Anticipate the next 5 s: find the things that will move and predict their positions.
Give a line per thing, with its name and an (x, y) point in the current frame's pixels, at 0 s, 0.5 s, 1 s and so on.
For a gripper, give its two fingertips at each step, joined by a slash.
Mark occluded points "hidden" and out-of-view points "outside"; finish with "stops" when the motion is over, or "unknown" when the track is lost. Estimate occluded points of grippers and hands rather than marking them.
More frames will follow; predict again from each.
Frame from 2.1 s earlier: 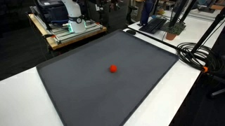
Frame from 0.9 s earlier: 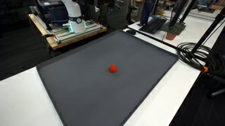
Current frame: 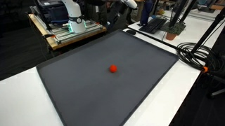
gripper: (106, 28)/(110, 28) (106, 30)/(109, 31) (107, 40)/(105, 40) (115, 49)/(110, 47) (117, 53)/(110, 49) (120, 58)/(110, 53) (120, 62)/(110, 57) (116, 66)/(107, 60) (117, 69)/(107, 62) (120, 70)/(109, 63) (120, 70)/(109, 63)

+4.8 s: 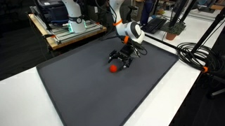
gripper: (120, 70)/(109, 63) (120, 70)/(109, 63) (118, 71)/(109, 66) (115, 72)/(110, 69) (117, 71)/(111, 68) (119, 70)/(113, 66) (118, 69)/(111, 66) stops

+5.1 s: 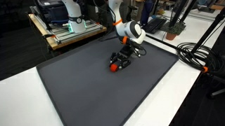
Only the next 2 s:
gripper: (116, 71)/(110, 67) (117, 73)/(109, 67) (125, 66)/(113, 60) (129, 44)/(119, 41) (122, 25)/(115, 24)

